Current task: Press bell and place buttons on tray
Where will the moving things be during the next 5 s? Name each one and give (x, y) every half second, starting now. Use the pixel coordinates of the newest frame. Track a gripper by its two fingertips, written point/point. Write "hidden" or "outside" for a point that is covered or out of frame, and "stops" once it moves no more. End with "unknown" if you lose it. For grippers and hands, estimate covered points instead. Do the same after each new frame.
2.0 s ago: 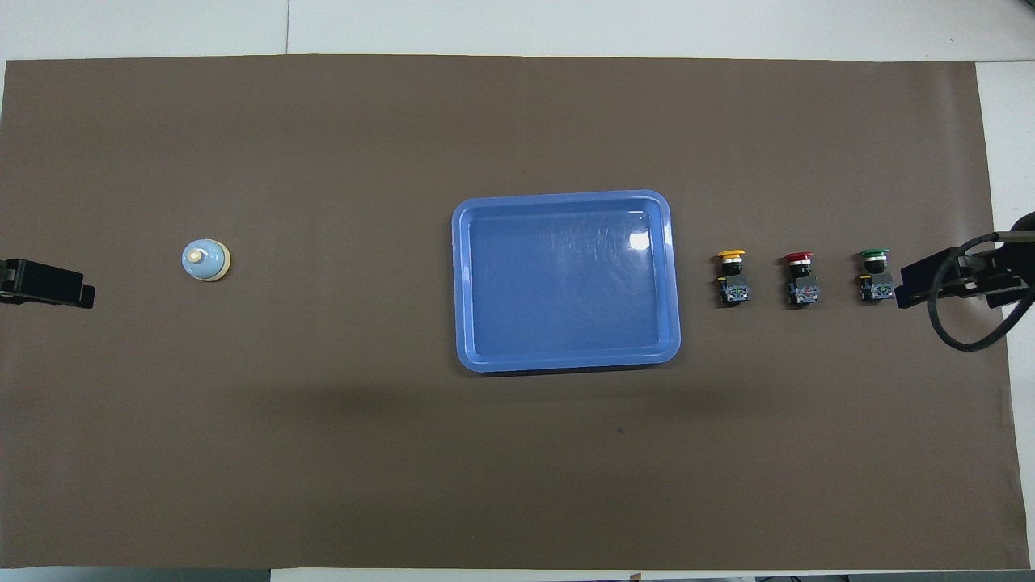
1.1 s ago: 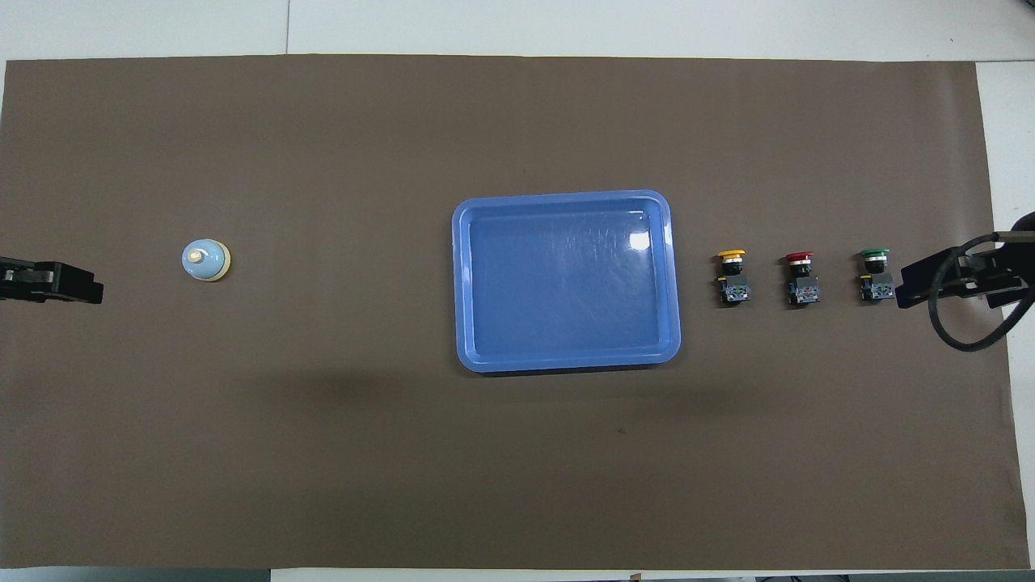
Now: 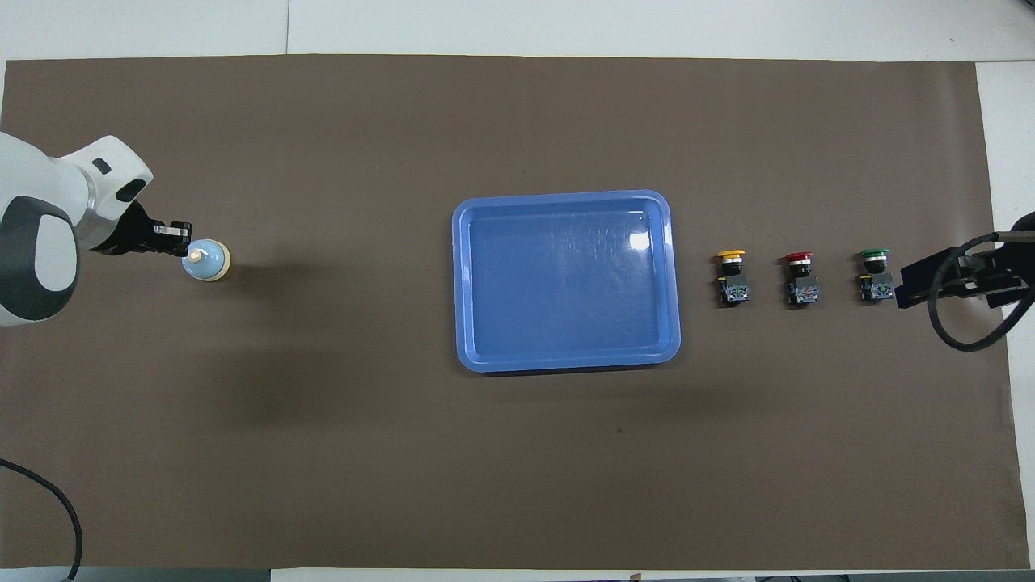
robot's left gripper: (173, 248)/(172, 248) (180, 254)/(179, 254) (186, 258)/(185, 258) (136, 252)/(135, 252) (44, 304)/(10, 306) (58, 309)/outside (61, 302)/outside (85, 297)/outside (92, 304)/(3, 301) (87, 304)/outside (84, 304)/outside
robot's right gripper: (989, 297)/(903, 298) (989, 297)/(903, 298) (989, 297)/(903, 298) (989, 297)/(903, 298) (989, 297)/(903, 298) (979, 296)/(894, 300) (893, 282)/(824, 285) (832, 293)/(774, 295) (830, 303)/(777, 304) (823, 294)/(777, 297) (811, 289)/(787, 290)

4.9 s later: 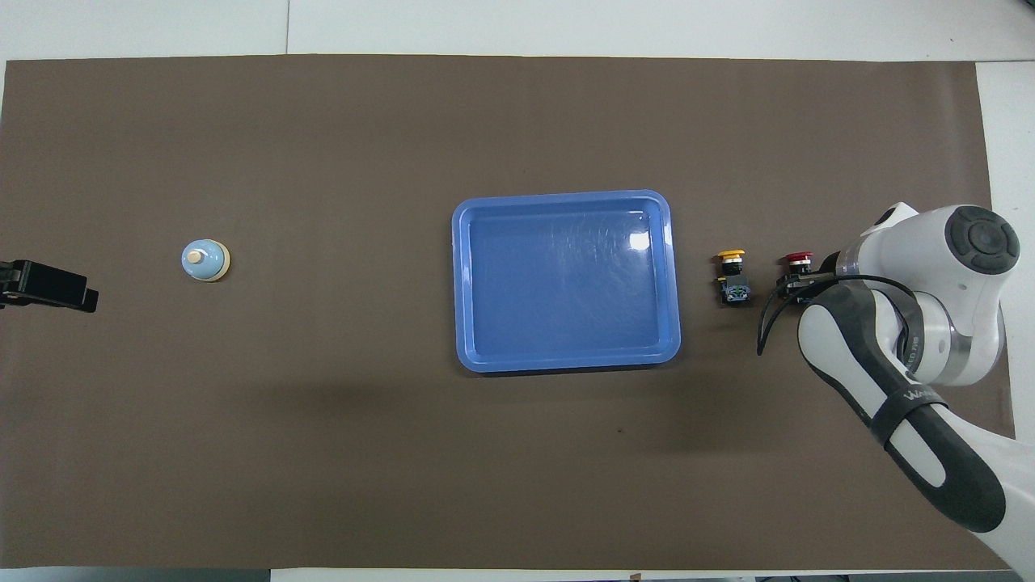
red-capped push button: (800, 280) (773, 252) (651, 256) (613, 270) (611, 276) (611, 276) (611, 276) (611, 276) hidden hidden hidden
robot's right gripper: (813, 289)/(786, 290) (805, 270)/(779, 273) (650, 261)/(625, 264) (623, 281)/(599, 284) (634, 287)/(597, 292) (738, 259)/(679, 265) (756, 286)/(703, 290) (739, 285)/(715, 288) (620, 264)/(594, 268) (573, 271)/(548, 273) (581, 279)/(548, 280)

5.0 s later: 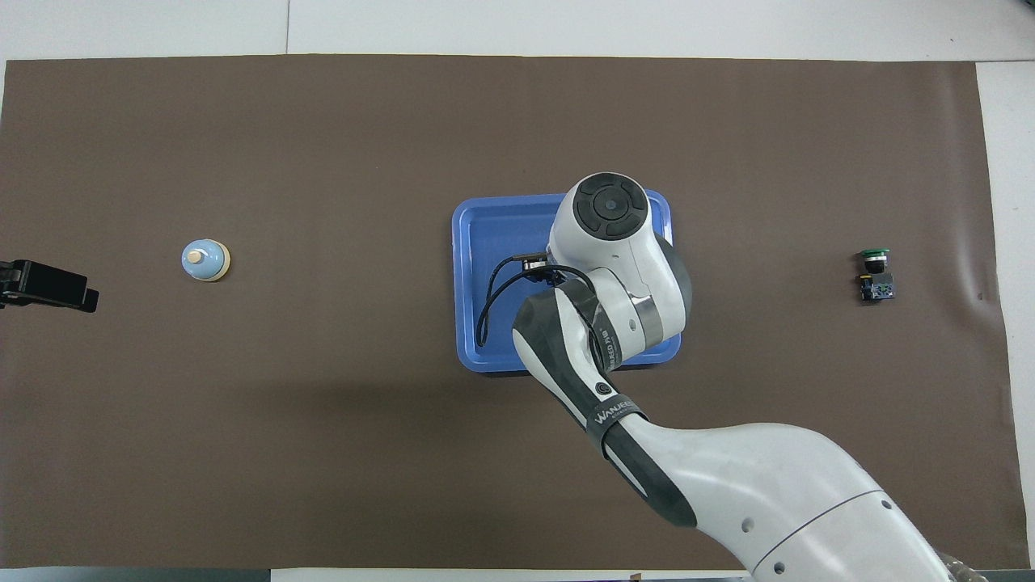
green-capped push button: (875, 276) (875, 276) (875, 276) (875, 276) (825, 262) hidden hidden hidden (509, 280) stops
robot's right gripper: (581, 279)/(548, 280) (758, 226)/(698, 236) (882, 259)/(825, 266) (892, 276)/(844, 287) (857, 269)/(834, 277) (611, 270)/(587, 276) (535, 278)/(511, 282) (543, 274)/(490, 279) (758, 261)/(689, 255) (898, 306)/(820, 303) (932, 305)/(850, 306)

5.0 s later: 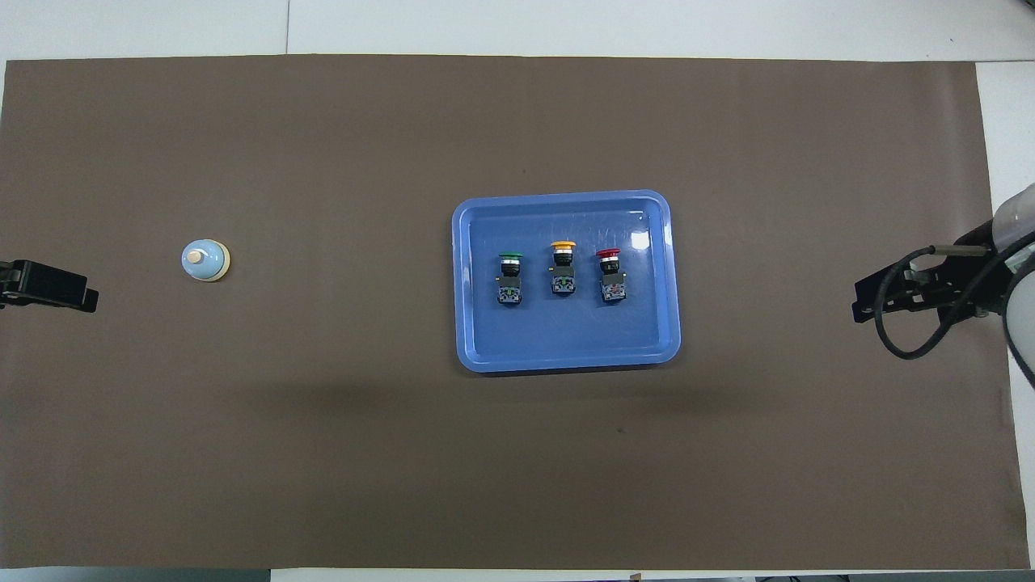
robot's left gripper: (84, 304)/outside (84, 304)/outside (84, 304)/outside (88, 302)/(3, 299) (66, 272)/(59, 272) (143, 235)/(143, 235) (159, 232)/(159, 232) (165, 233)/(165, 233) (174, 238)/(174, 238) (180, 244)/(180, 244) (141, 233)/(141, 233)
robot's right gripper: (931, 305)/(850, 306) (934, 302)/(853, 306) (939, 302)/(857, 306) (968, 306)/(882, 307) (988, 306)/(901, 305) (990, 302)/(902, 302) (1013, 298)/(925, 300) outside/(957, 291) stops

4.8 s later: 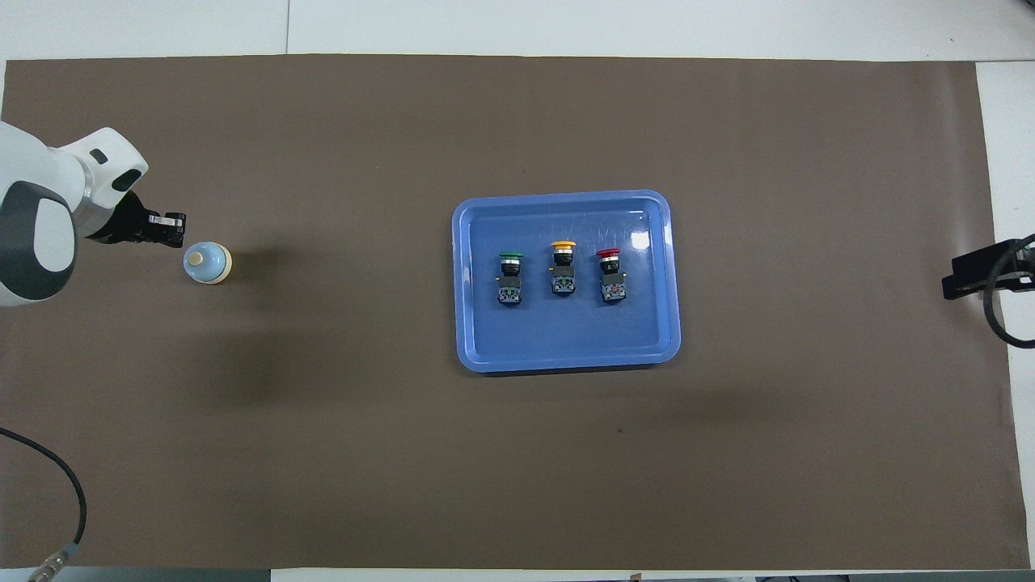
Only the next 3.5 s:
robot's left gripper: (166, 239)/(166, 239) (71, 237)/(53, 238) (27, 279)/outside (38, 279)/outside (14, 296)/outside (13, 294)/outside (16, 293)/outside (30, 302)/outside

